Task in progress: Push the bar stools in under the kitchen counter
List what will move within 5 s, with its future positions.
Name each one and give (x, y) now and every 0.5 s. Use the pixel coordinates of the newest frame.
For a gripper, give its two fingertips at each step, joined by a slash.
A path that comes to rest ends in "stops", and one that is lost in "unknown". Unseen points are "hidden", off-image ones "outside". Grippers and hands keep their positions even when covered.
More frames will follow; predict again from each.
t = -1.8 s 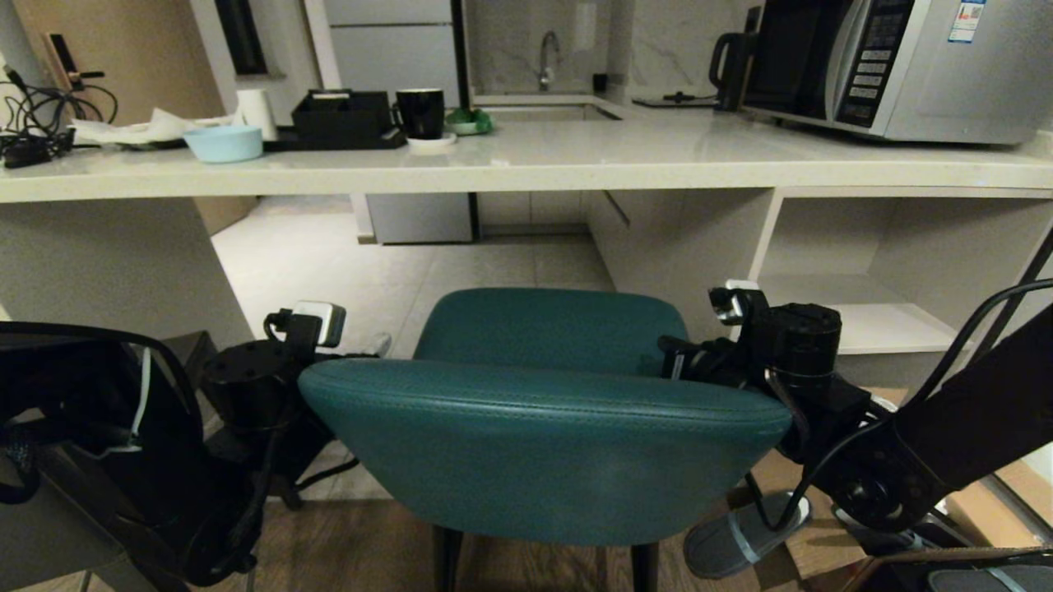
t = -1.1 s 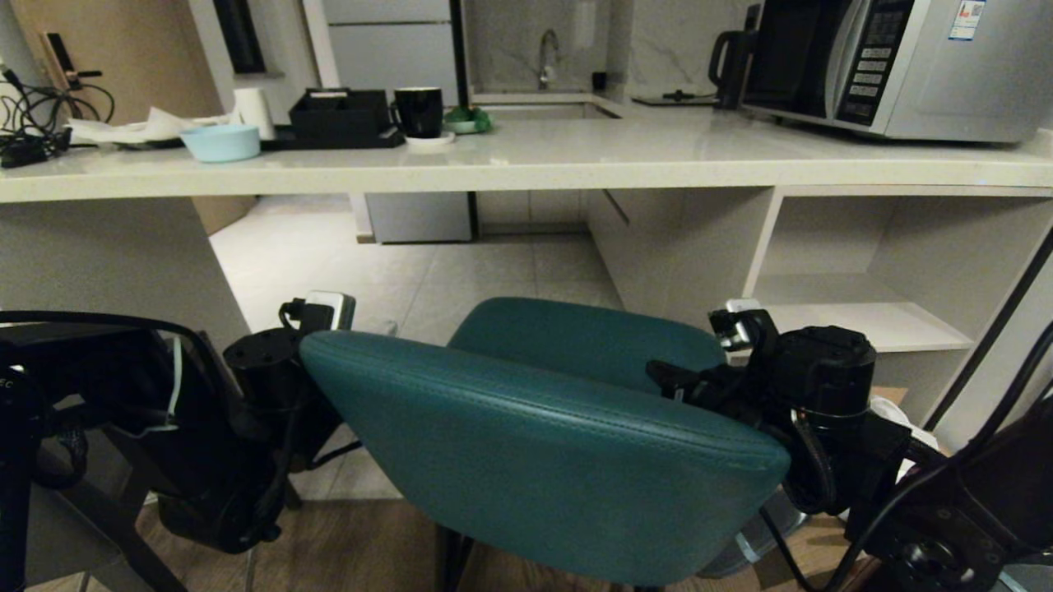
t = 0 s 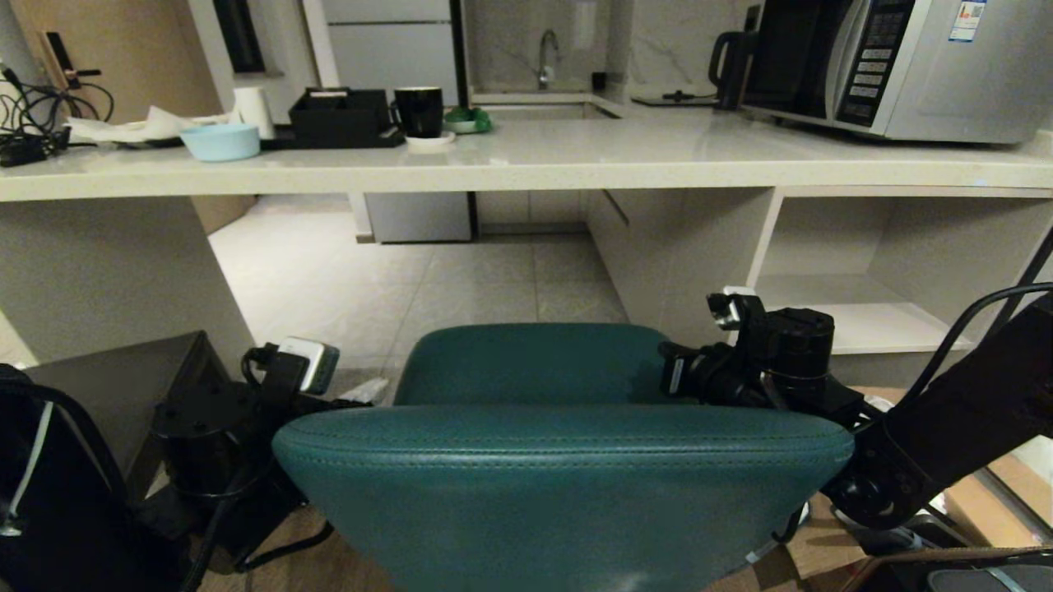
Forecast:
teal bar stool: (555, 470) (534, 474) (525, 475) stops
robot's left gripper: (404, 379)/(407, 379) (379, 367)/(381, 368) (368, 363)/(370, 363) (363, 392)/(365, 392) (363, 393)/(365, 393) (348, 386)/(350, 386) (331, 379)/(333, 379) (324, 380)/(326, 380) (261, 350)/(263, 350) (197, 316)/(200, 316) (107, 308)/(111, 308)
robot's right gripper: (655, 340)/(656, 340) (636, 344)/(637, 344) (626, 350)/(628, 350) (631, 347)/(632, 347) (632, 345)/(633, 345) (642, 337)/(643, 337) (655, 328)/(656, 328) (669, 326)/(670, 326) (720, 293)/(721, 293) (792, 267)/(794, 267) (890, 264)/(892, 264)

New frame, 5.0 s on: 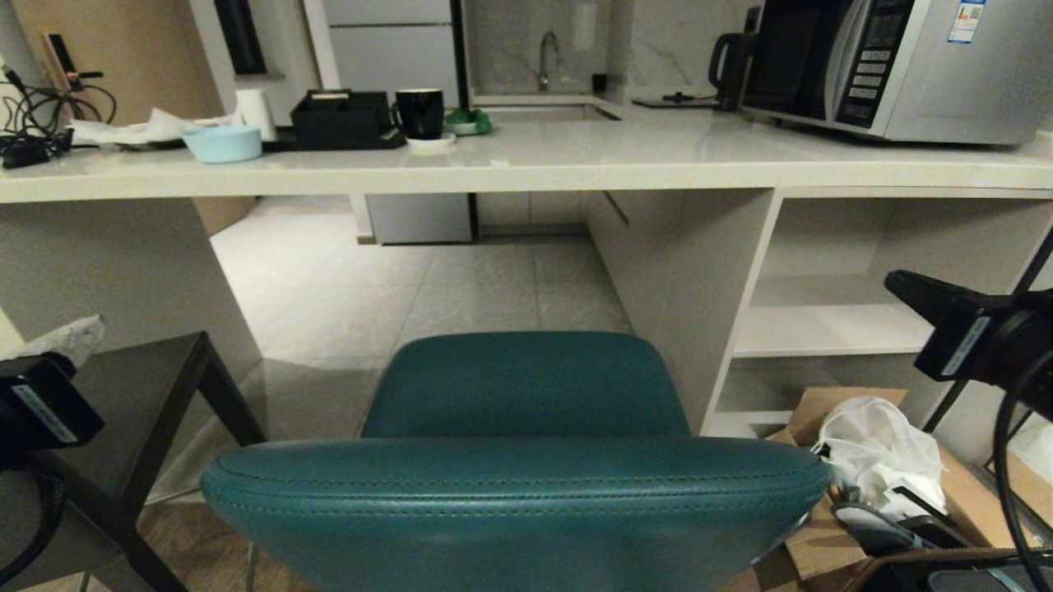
teal bar stool: (518, 480) (518, 480) (518, 480) (518, 480) (518, 480) (518, 480) (518, 480) (518, 480) (518, 453) (518, 427) (517, 419)
dark gray bar stool: (102, 465) (102, 465) (102, 465) (102, 465) (102, 465) (102, 465) (102, 465) (102, 465) (119, 446) (127, 431) (127, 429)
robot's left gripper: (107, 308)/(111, 308) outside outside outside outside outside outside stops
robot's right gripper: (890, 264)/(892, 264) (1051, 305)/outside outside outside outside outside outside stops

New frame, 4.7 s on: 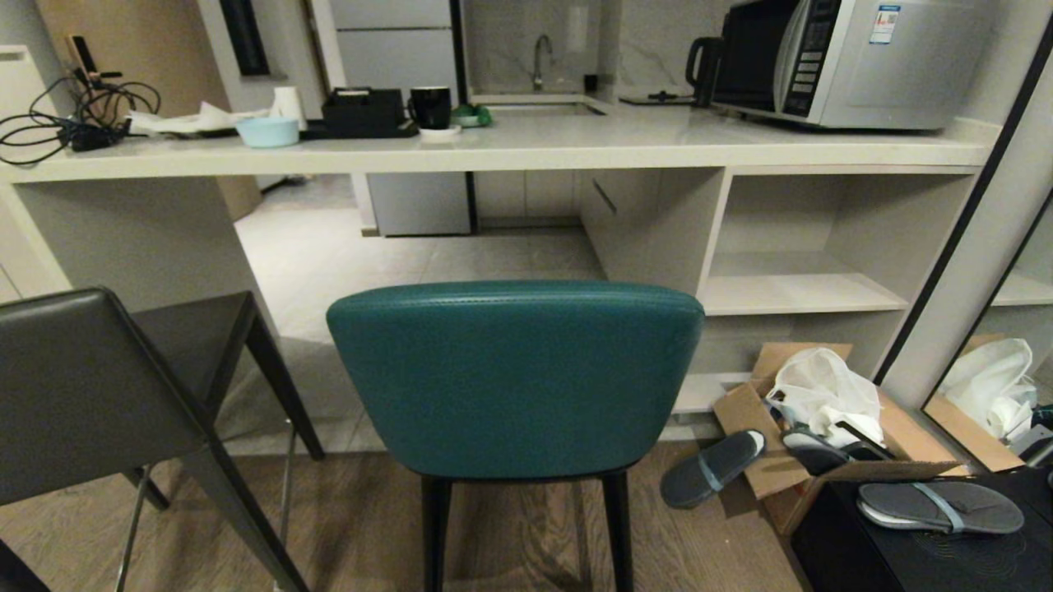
teal bar stool: (518, 419) (532, 419) (610, 417) (692, 414) (759, 414) (818, 412) (857, 411) (870, 410) (880, 409) (882, 402) (884, 395)
dark gray bar stool: (128, 428) (131, 430) (155, 431) (180, 434) (216, 438) (277, 439) (352, 439) (398, 439) (442, 438) (475, 427) (507, 417)

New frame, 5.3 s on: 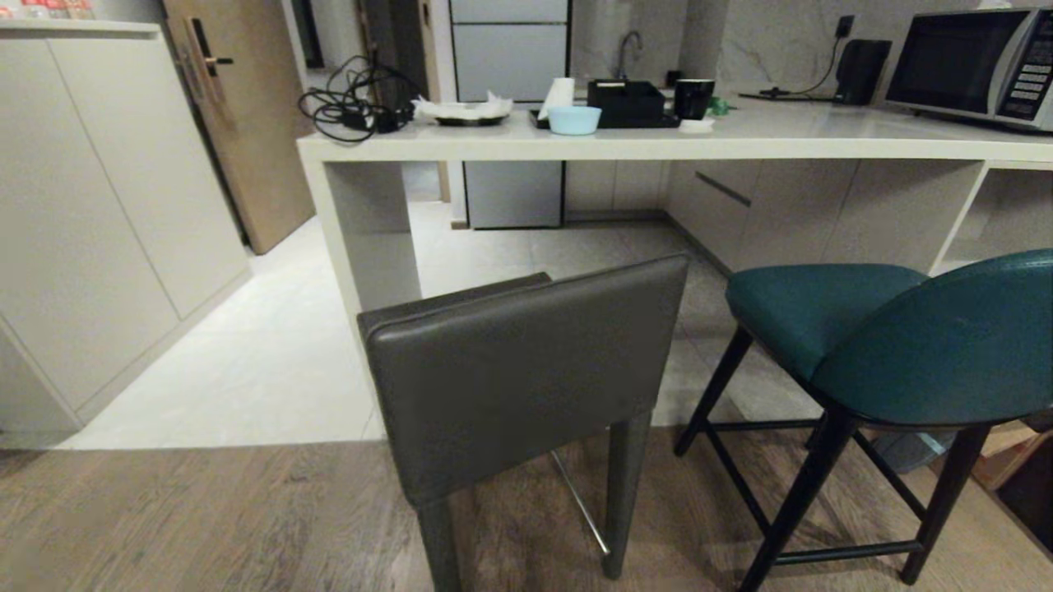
teal bar stool: (885, 391) (898, 393) (911, 411) stops
dark gray bar stool: (525, 411) (540, 412) (538, 433) (538, 439) (538, 439) (538, 439) (538, 439) (529, 434) (525, 433) (539, 429) (535, 428)
robot's left gripper: outside outside outside outside outside (141, 369)/(144, 368) (275, 386)/(278, 386) (313, 412)/(316, 412) (355, 409)/(358, 408) (371, 391)/(374, 391) (378, 357)/(381, 356)
robot's right gripper: outside outside outside outside outside (899, 313)/(900, 312) (768, 258)/(769, 258) (680, 272)/(681, 272) (666, 281)/(667, 281) (655, 295)/(656, 295) (663, 301)/(663, 301)

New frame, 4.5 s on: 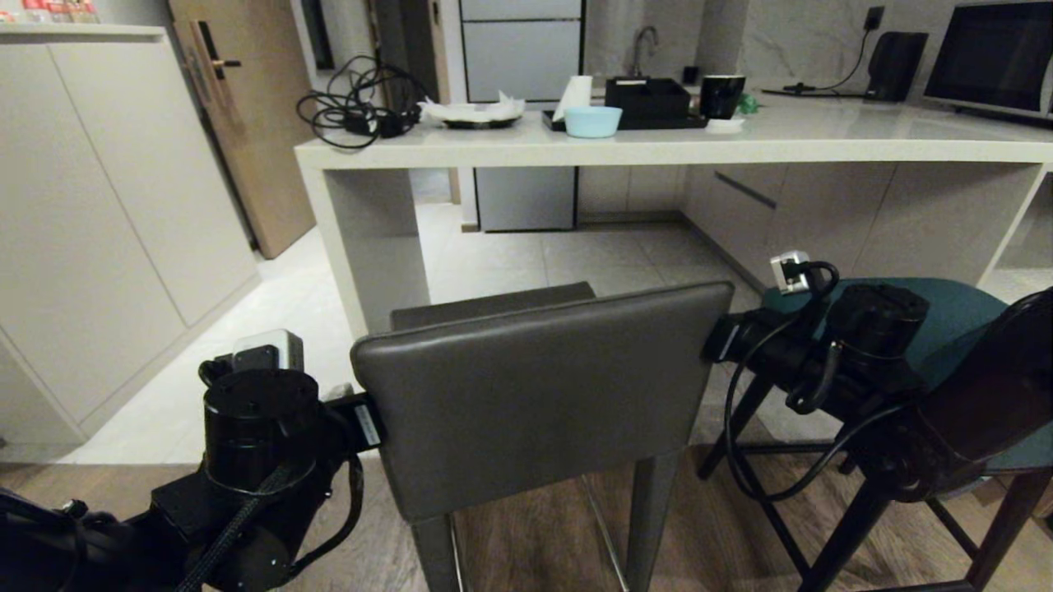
dark gray bar stool: (540, 429) (534, 428) (529, 426) (517, 426) stops
robot's left gripper: (372, 390)/(374, 389) (378, 353)/(381, 353) (368, 353)/(370, 353) (362, 366)/(365, 366) (350, 366)/(353, 365) (310, 353)/(313, 353) (334, 321)/(337, 320) (363, 331)/(365, 331) (327, 322)/(330, 322) (297, 308)/(299, 308) (354, 313)/(356, 313)

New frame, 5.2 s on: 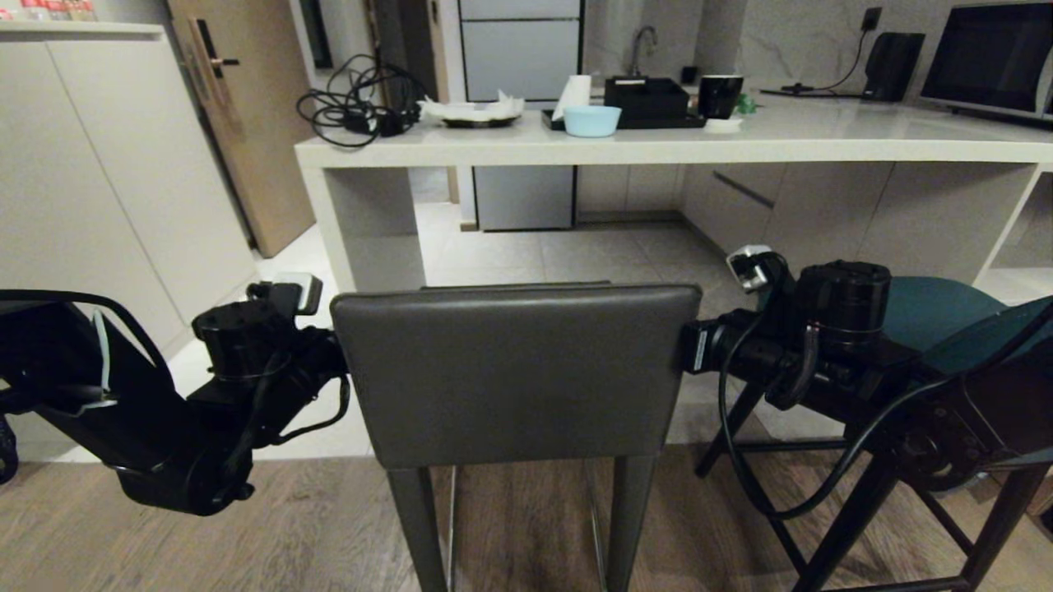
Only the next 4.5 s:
robot's left gripper: (365, 313)/(367, 313) (369, 315)/(371, 315) (367, 314)/(369, 314) (296, 335)/(299, 335) (331, 358)/(333, 358) (357, 335)/(359, 335) (362, 340)/(364, 340) (366, 323)/(368, 323) (364, 331)/(367, 331) (364, 332)/(366, 332)
robot's right gripper: (660, 311)/(662, 310) (644, 300)/(645, 300) (638, 299)/(639, 299) (648, 302)/(649, 302) (646, 302)/(647, 302) (643, 302)/(644, 302) (642, 305)/(643, 305) (654, 312)/(655, 312) (649, 322)/(650, 322) (642, 323)/(643, 323)

